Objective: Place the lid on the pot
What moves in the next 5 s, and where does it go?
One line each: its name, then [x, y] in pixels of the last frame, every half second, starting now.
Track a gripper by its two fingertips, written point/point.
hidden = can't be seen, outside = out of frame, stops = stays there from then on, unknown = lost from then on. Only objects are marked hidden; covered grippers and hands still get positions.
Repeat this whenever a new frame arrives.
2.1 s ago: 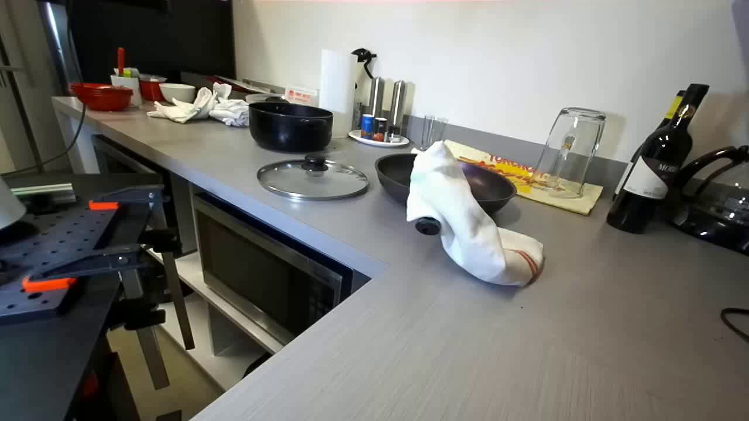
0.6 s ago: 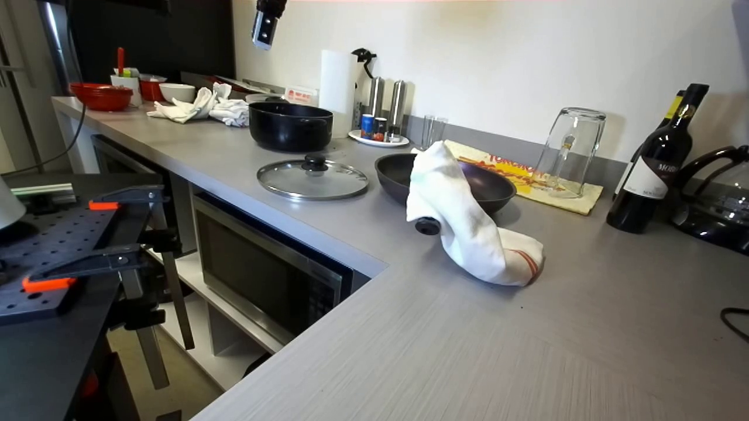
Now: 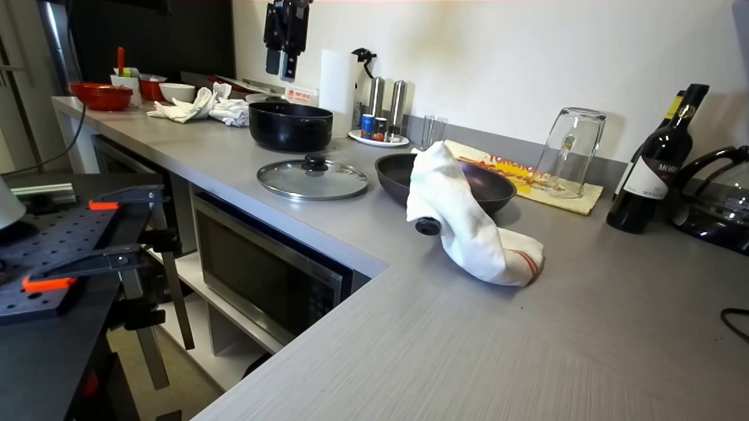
glass lid with black knob: [312, 177] [312, 177] [312, 177] [312, 177] [312, 177] [312, 177] [313, 177] [316, 178] [315, 177] [304, 170] [296, 152]
gripper: [288, 82]/[274, 76] [306, 107]/[286, 101] [314, 129]/[291, 122] [325, 142]/[301, 133] [331, 160]/[308, 149] [333, 169]/[311, 157] [333, 171]/[312, 159] [328, 168]/[316, 162] [327, 168]/[316, 161] [317, 159]/[305, 153] [310, 141]/[297, 136]

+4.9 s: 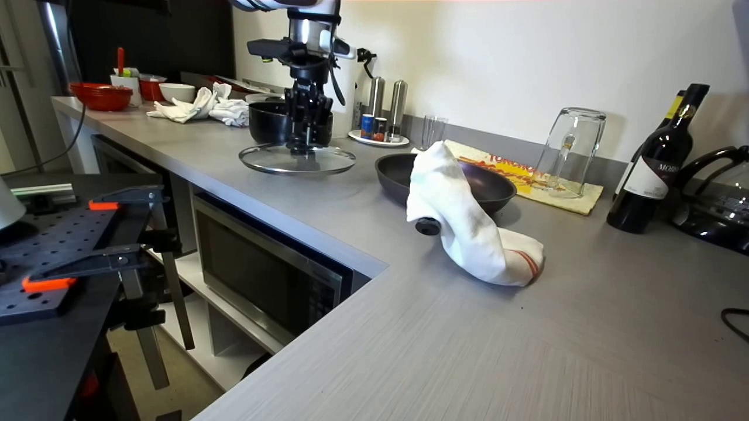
glass lid with black knob: [297, 157] [292, 138] [289, 122] [289, 110] [291, 106] [293, 102] stops
gripper: [311, 146]/[299, 141] [306, 126]/[293, 123] [302, 105]/[288, 104] [301, 95]/[287, 94] stops

